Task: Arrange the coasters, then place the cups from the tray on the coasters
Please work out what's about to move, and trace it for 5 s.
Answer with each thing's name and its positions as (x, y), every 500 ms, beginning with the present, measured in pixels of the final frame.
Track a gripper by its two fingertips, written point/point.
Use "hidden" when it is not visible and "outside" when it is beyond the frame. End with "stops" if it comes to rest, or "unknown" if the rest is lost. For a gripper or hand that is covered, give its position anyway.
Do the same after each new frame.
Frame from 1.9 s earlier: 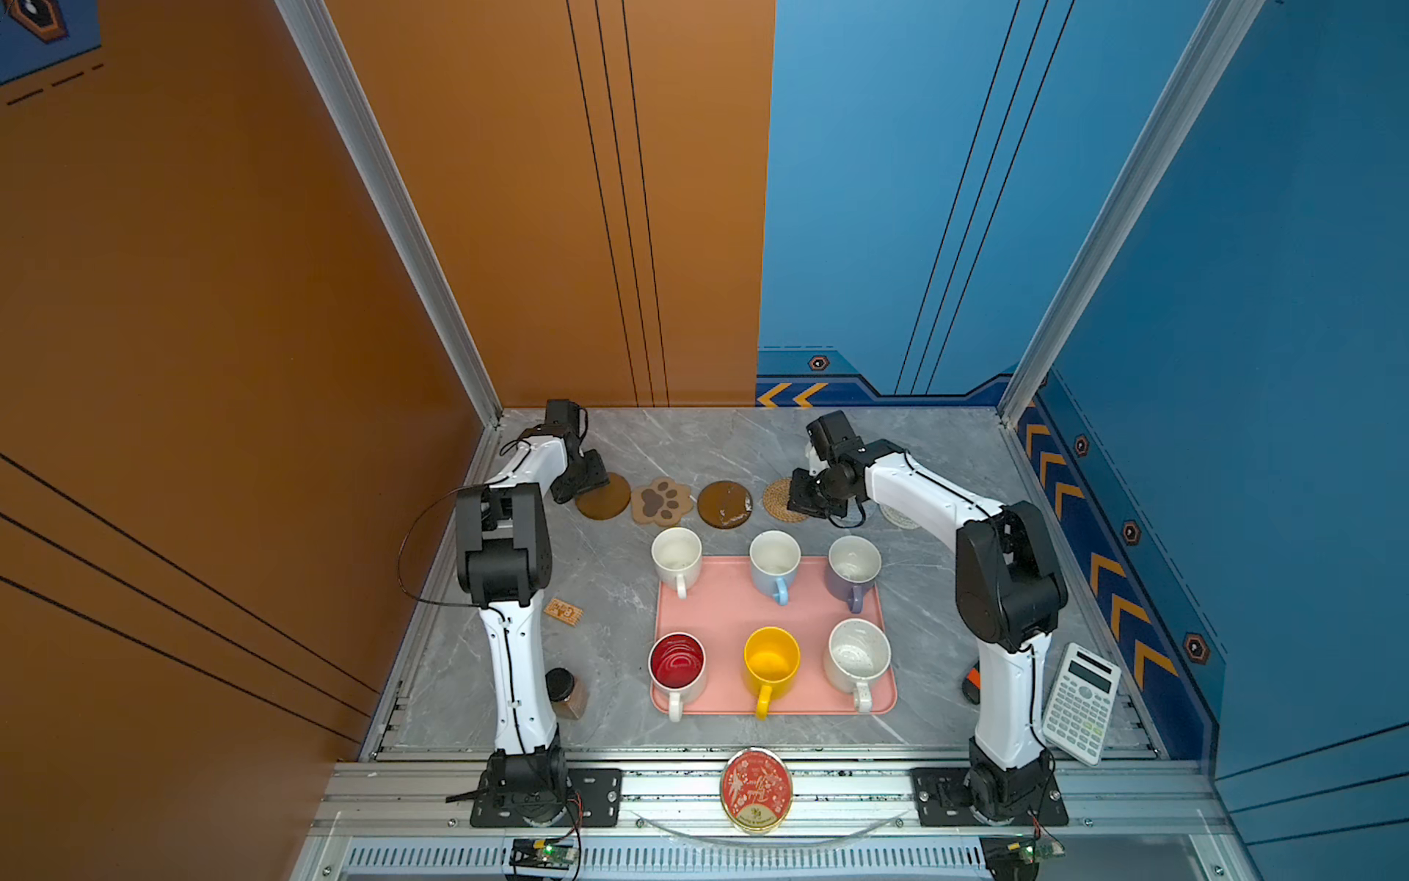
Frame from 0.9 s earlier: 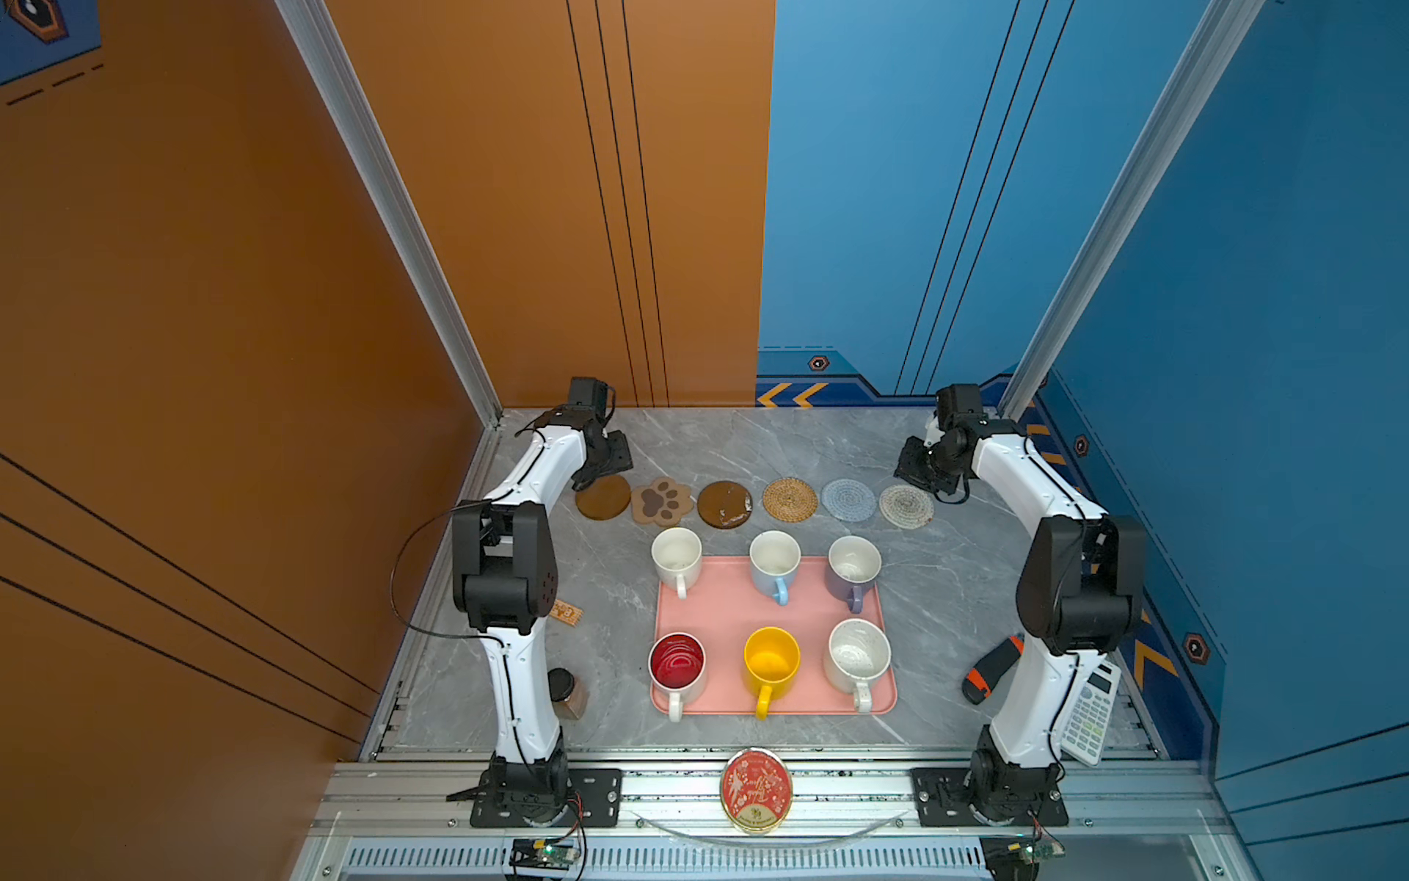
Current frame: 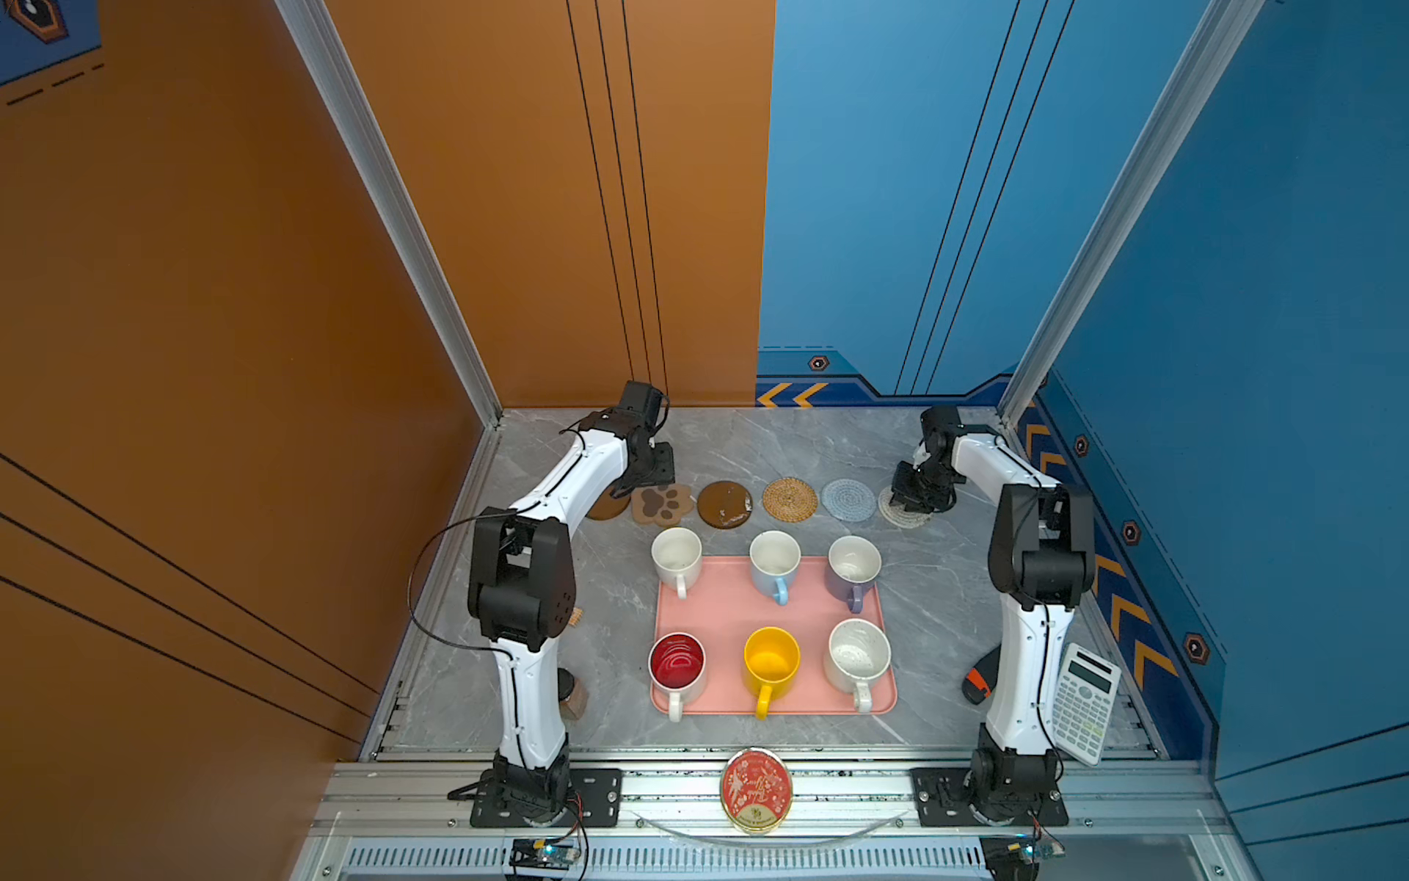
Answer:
robot's left gripper: (637, 478)/(667, 475) (633, 483)/(664, 480) (633, 477)/(664, 474) (649, 462)/(681, 460) (664, 452)/(697, 452) (661, 453)/(695, 453) (659, 458)/(693, 458) (656, 459)/(690, 459) (651, 460)/(686, 460) (657, 456)/(692, 456) (687, 429)/(723, 430)
robot's right gripper: (893, 503)/(905, 508) (884, 499)/(896, 504) (882, 495)/(894, 500) (881, 458)/(894, 463) (804, 464)/(818, 467) (764, 488)/(776, 491) (749, 497)/(761, 502) (743, 499)/(755, 503) (738, 497)/(749, 502) (753, 467)/(765, 472) (785, 428)/(804, 431)

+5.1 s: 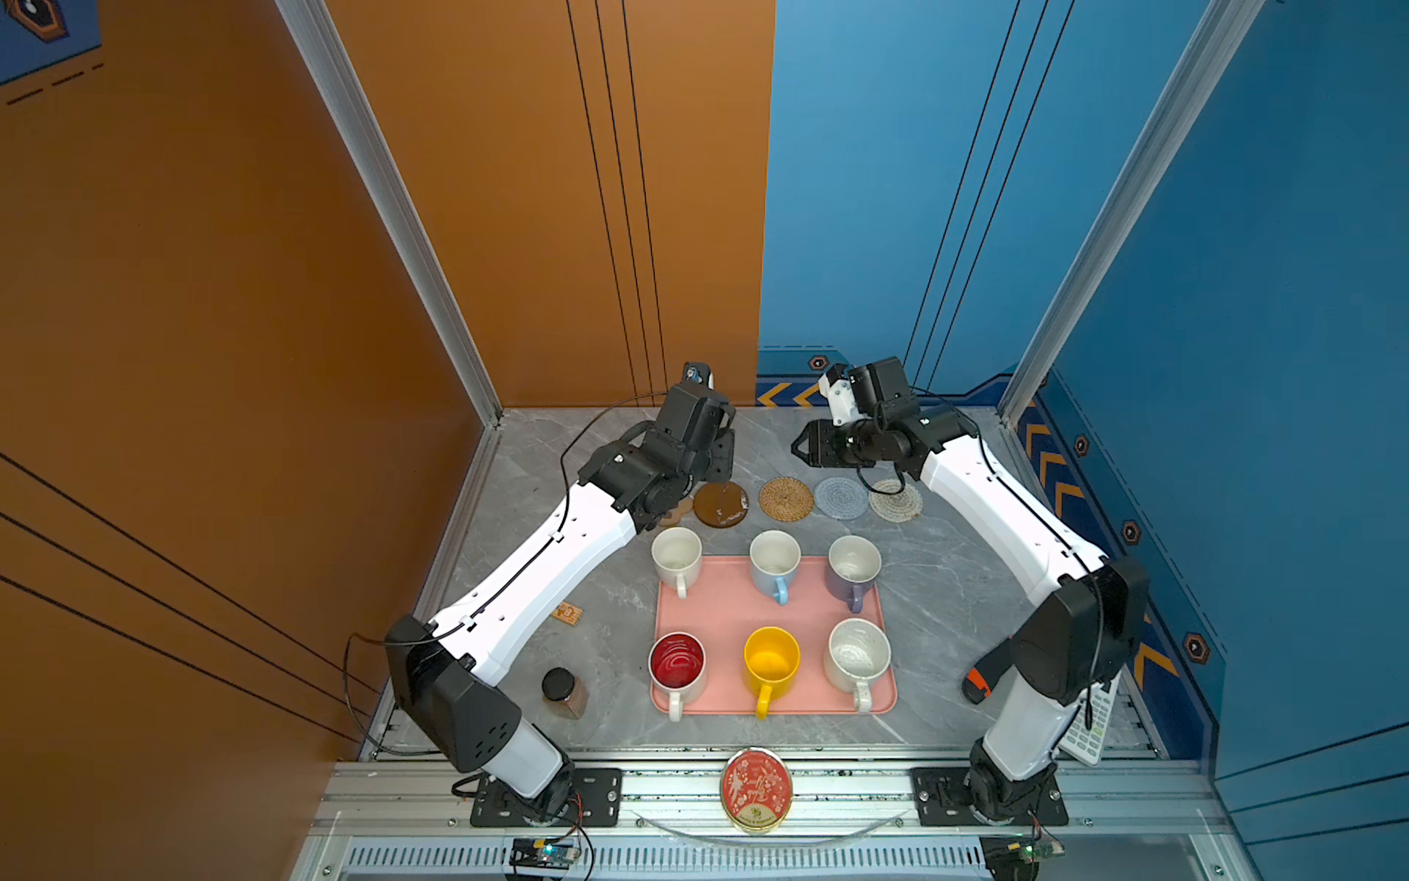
robot's left gripper: (688, 438)/(724, 442) (669, 495)/(708, 501) (670, 499)/(709, 504) (670, 495)/(709, 500) (666, 498)/(705, 502) stops
robot's right gripper: (796, 449)/(819, 450) (871, 544)/(909, 543) (890, 635)/(926, 634) (860, 675)/(897, 671) (849, 691)/(884, 689) (848, 695)/(883, 695) (851, 697)/(884, 698) (849, 698)/(877, 699) stops

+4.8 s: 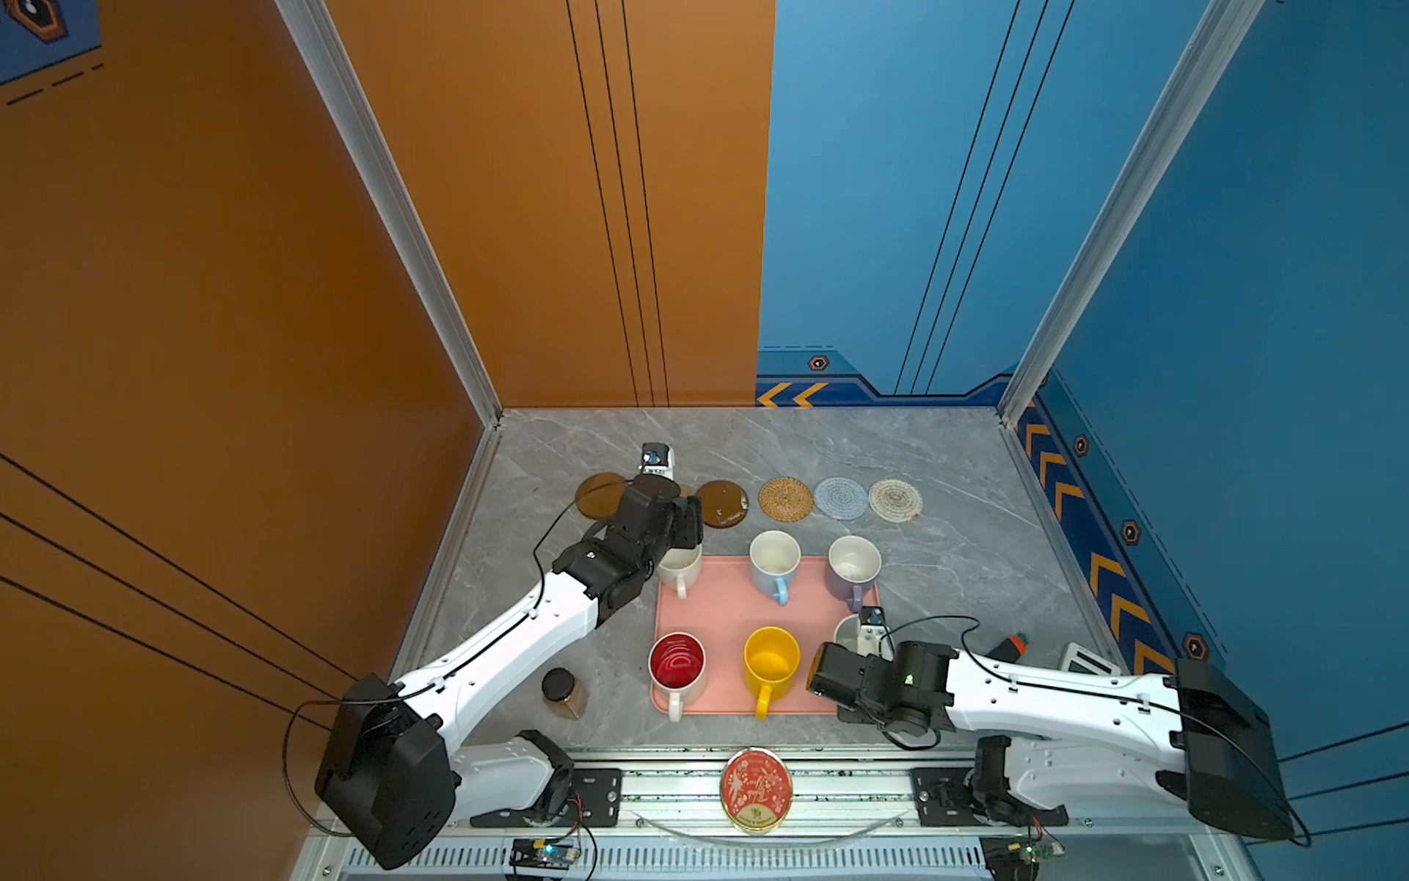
wide white mug: (861, 652) (865, 651) (875, 647) (909, 632) (916, 593) (923, 554) (907, 500) (901, 478) stops
robot's right gripper: (857, 695)/(866, 696) (860, 700)/(869, 700) (874, 695)/(883, 695) (906, 682)/(915, 684) (931, 651)/(941, 652) (930, 598)/(939, 599) (906, 521)/(914, 522) (899, 498)/(906, 498) stops

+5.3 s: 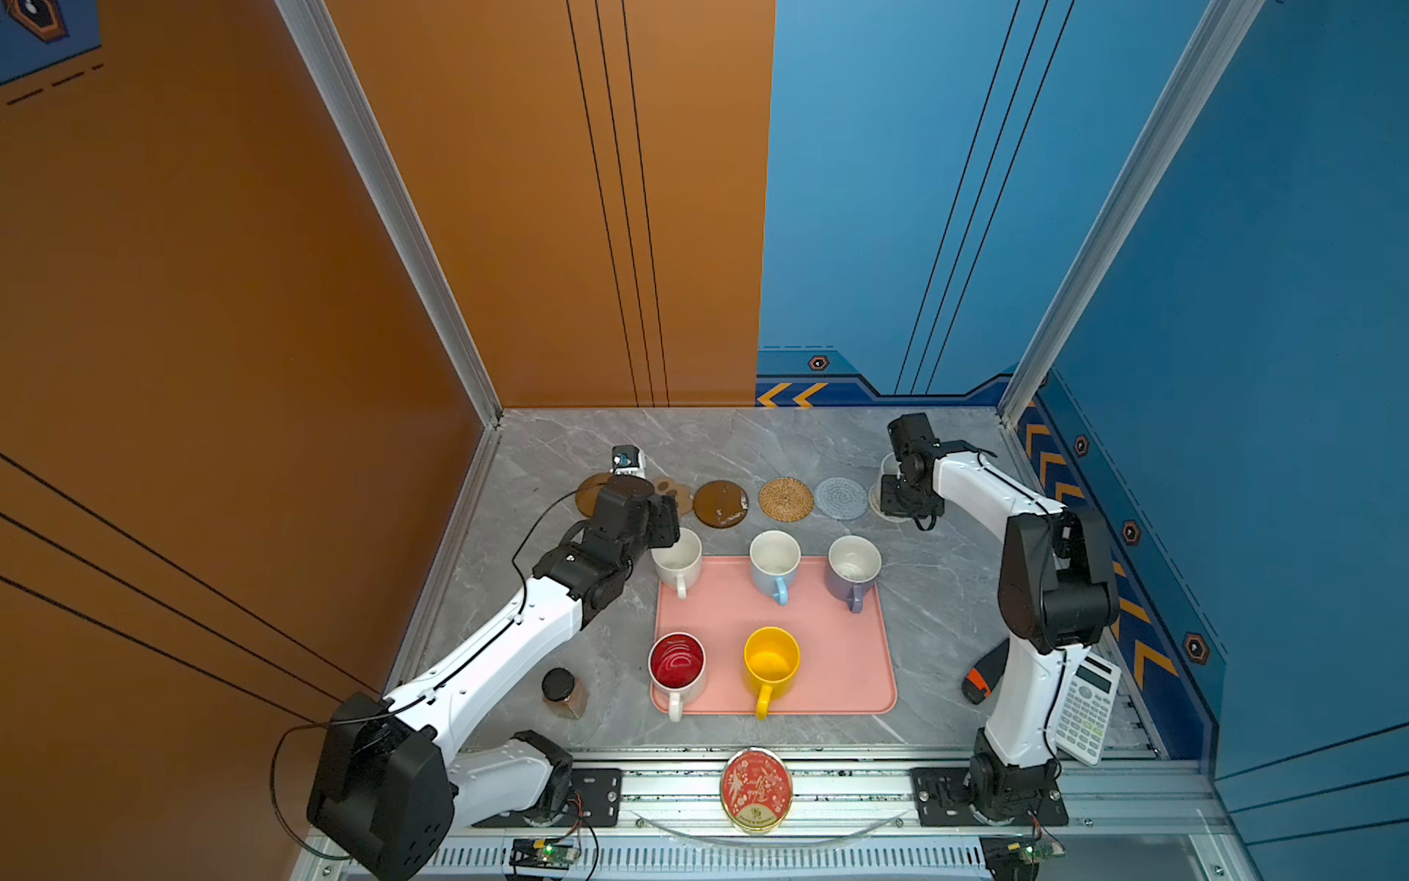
robot's left gripper: (634, 503)/(672, 500) (634, 502)/(672, 500) (632, 506)/(670, 503) (636, 518)/(675, 519) (655, 568)/(693, 573) (662, 580)/(697, 581) (663, 587)/(696, 586) (666, 586)/(694, 584) (668, 582)/(690, 580) stops
robot's right gripper: (900, 508)/(907, 509) (891, 503)/(915, 506) (899, 460)/(939, 466) (830, 463)/(871, 470) (826, 475)/(865, 484) (833, 476)/(869, 487) stops

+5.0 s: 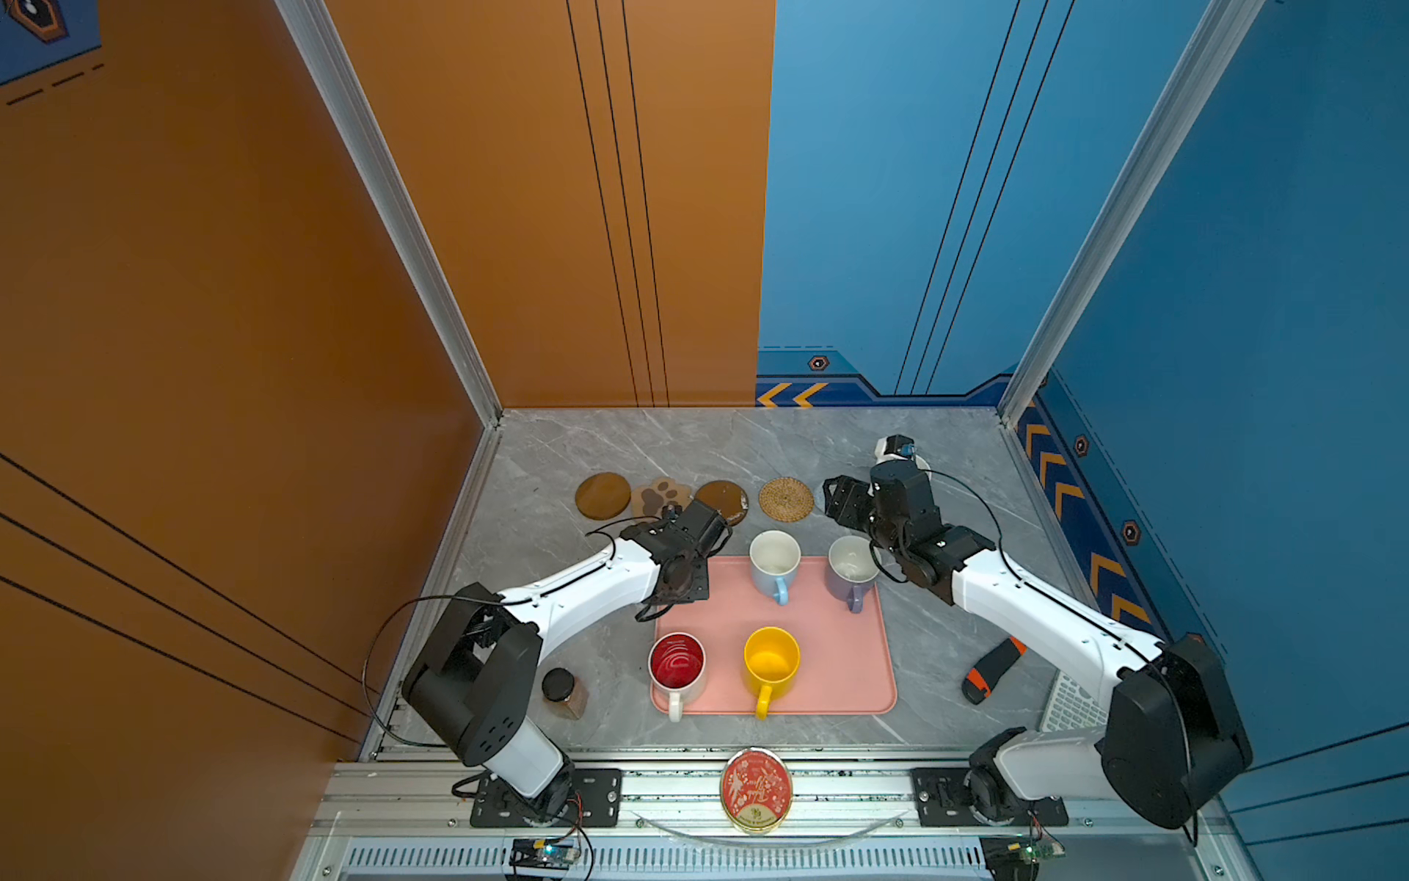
robot's left gripper: (676, 588)/(682, 587) (676, 591)/(683, 591) (674, 575)/(681, 575) (636, 521)/(643, 520) (603, 507)/(609, 506) (596, 502)/(602, 500) (601, 498)/(607, 497) (601, 503)/(607, 501) stops

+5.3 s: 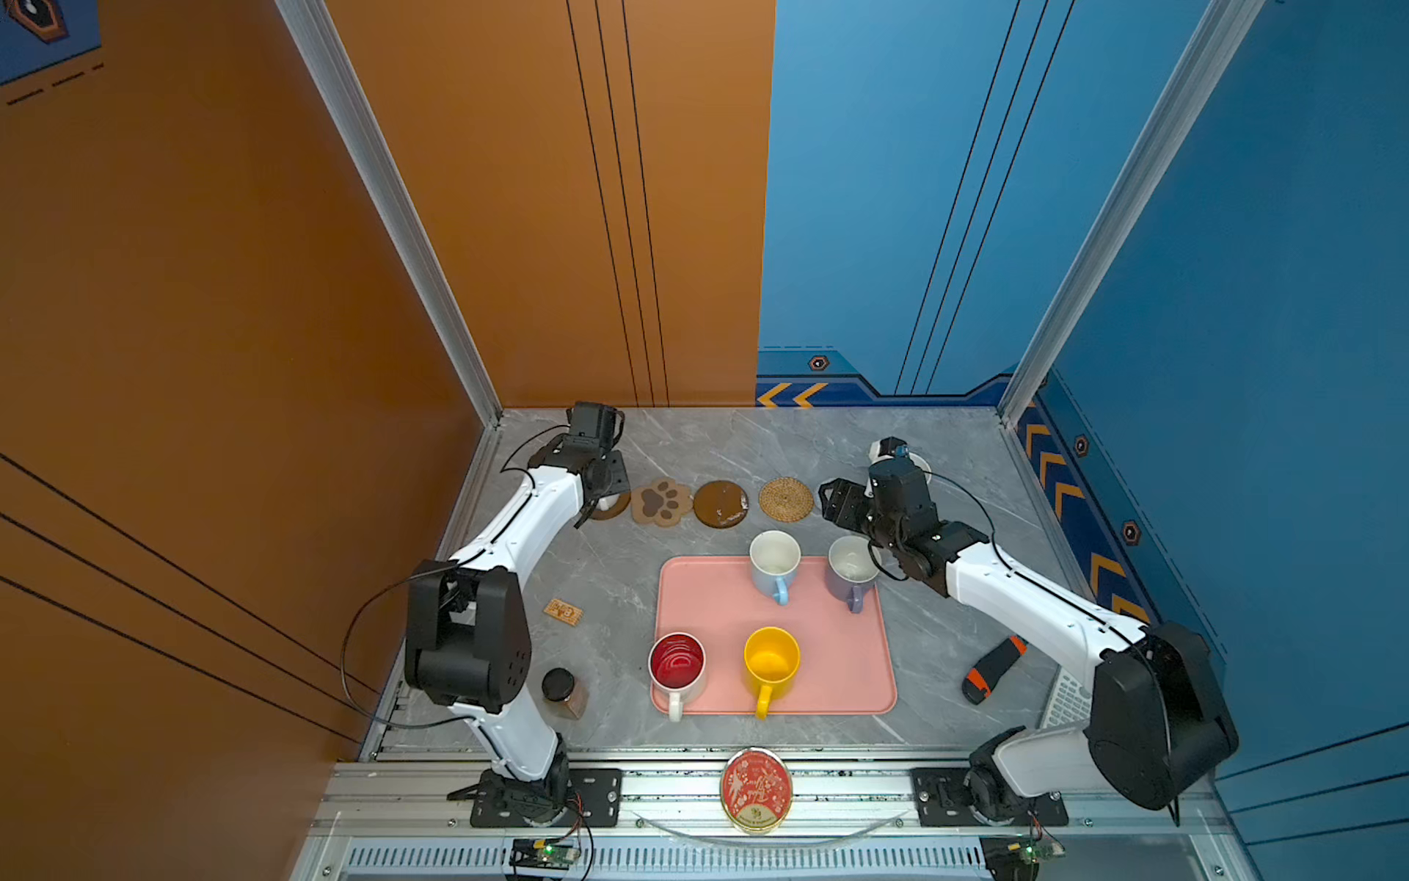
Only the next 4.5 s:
lavender mug: (852, 570) (852, 570) (852, 570) (852, 570) (852, 570) (852, 570) (852, 570) (852, 570) (855, 565) (852, 535)
robot's left gripper: (587, 484)/(616, 476) (644, 482)/(676, 479) (672, 496)/(702, 496) stops
robot's right gripper: (823, 490)/(858, 501) (826, 485)/(865, 491) (866, 541)/(910, 542) (858, 593)/(899, 594) (844, 595)/(879, 595) (844, 597)/(869, 597) (847, 597)/(865, 597) (855, 599)/(860, 600) (860, 592)/(866, 592) (857, 565)/(862, 565)

